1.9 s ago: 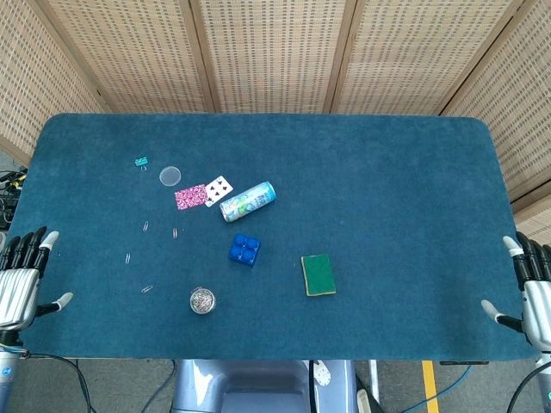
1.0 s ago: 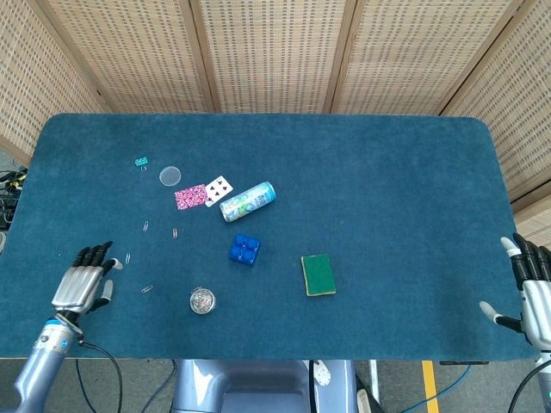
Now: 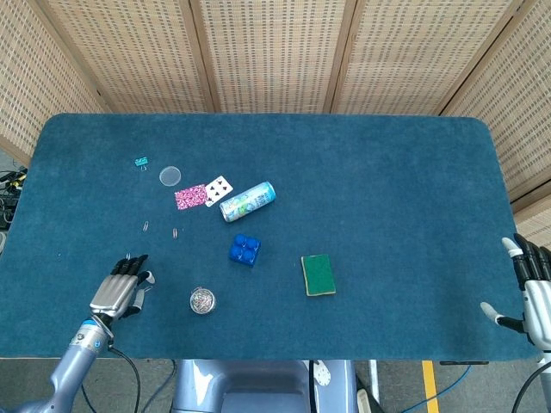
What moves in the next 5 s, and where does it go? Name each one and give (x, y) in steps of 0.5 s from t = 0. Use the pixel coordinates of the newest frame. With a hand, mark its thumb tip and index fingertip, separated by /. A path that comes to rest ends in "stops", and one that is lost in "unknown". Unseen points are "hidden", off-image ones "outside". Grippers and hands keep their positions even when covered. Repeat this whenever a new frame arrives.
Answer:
silver paper clip: (147, 289) (147, 289) (146, 289) (146, 293) (147, 294) (147, 294) (147, 294) (147, 294) (147, 295) (149, 290) (166, 284)
left robot hand: (142, 290)/(153, 282) (139, 291)/(149, 282) (137, 293)/(147, 285) (140, 301)/(152, 294) (139, 297)/(144, 287) (141, 298)/(144, 288) (143, 298)/(146, 290) (144, 297)/(146, 291) (145, 296)/(146, 293) (148, 291)/(149, 288) (166, 284)/(167, 282)

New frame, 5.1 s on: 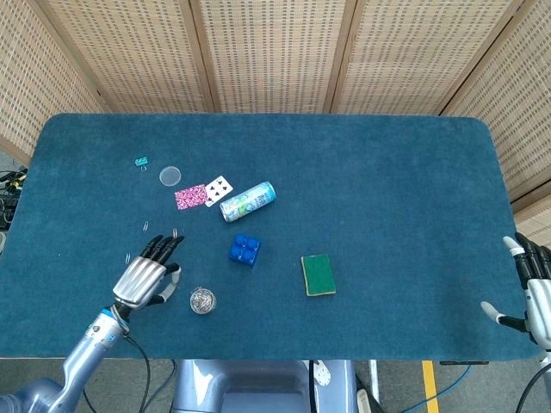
silver paper clip: (174, 285) (198, 294) (202, 298) stops
left robot hand: (173, 285)/(175, 282) (196, 295)/(199, 293) (200, 295)/(213, 279) (184, 281)/(197, 260) (128, 256)/(141, 244) (110, 255)/(123, 249) (116, 258)/(129, 253) (126, 263)/(139, 258) (129, 265)/(137, 249) (122, 259)/(123, 247) (124, 259)/(125, 250)

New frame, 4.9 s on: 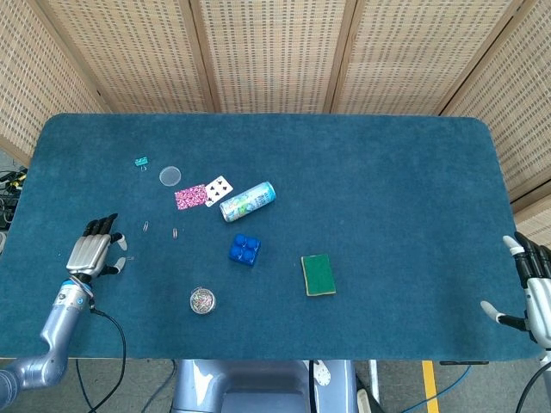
silver paper clip: (128, 258) (128, 258) (128, 258) (128, 258) (128, 258) (129, 259) (137, 257) (164, 280) (192, 300) (200, 299) (201, 300)
left robot hand: (124, 258)/(125, 250) (126, 261)/(127, 253) (127, 261)/(127, 255) (127, 261)/(127, 256) (128, 260)/(128, 257) (129, 260)/(129, 257) (137, 258)/(137, 255) (163, 281)/(165, 279) (190, 301)/(192, 299) (197, 300)/(210, 284) (186, 282)/(199, 262)

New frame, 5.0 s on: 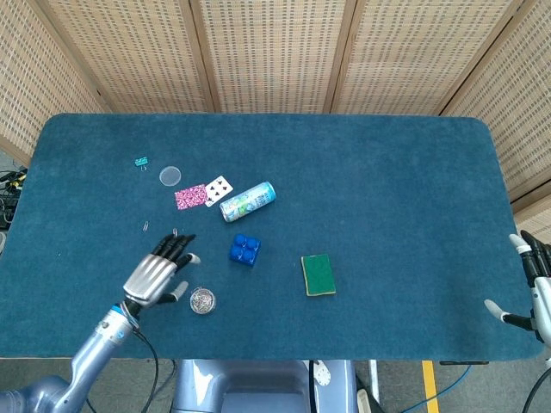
silver paper clip: (146, 226) (146, 226) (146, 226) (146, 226) (146, 227) (146, 240) stops
left robot hand: (186, 282)/(199, 262) (140, 245)/(147, 235) (136, 229)/(143, 224) (138, 221)/(146, 219) (138, 225)/(146, 222) (139, 237)/(148, 235) (144, 242)/(153, 235) (142, 243)/(145, 234) (143, 242)/(142, 235) (148, 245)/(147, 239) (147, 244)/(147, 239)

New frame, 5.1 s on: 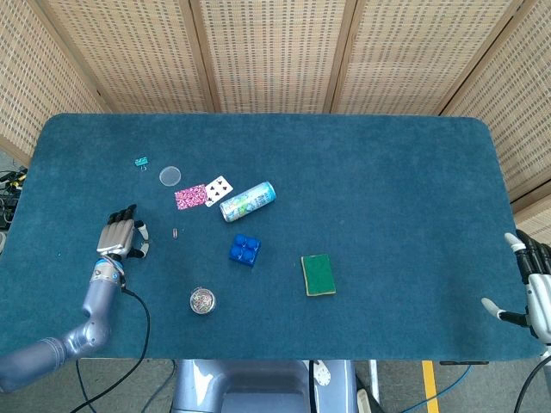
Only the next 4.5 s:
silver paper clip: (146, 242) (146, 241) (146, 241) (146, 239) (159, 238) (185, 269) (197, 295) (200, 300) stops
left robot hand: (146, 244)/(146, 239) (146, 243)/(147, 240) (146, 242)/(147, 239) (146, 240)/(147, 238) (159, 239)/(161, 237) (183, 269)/(187, 268) (195, 296)/(198, 295) (198, 301)/(202, 299) (199, 305)/(206, 298) (199, 307)/(208, 294)

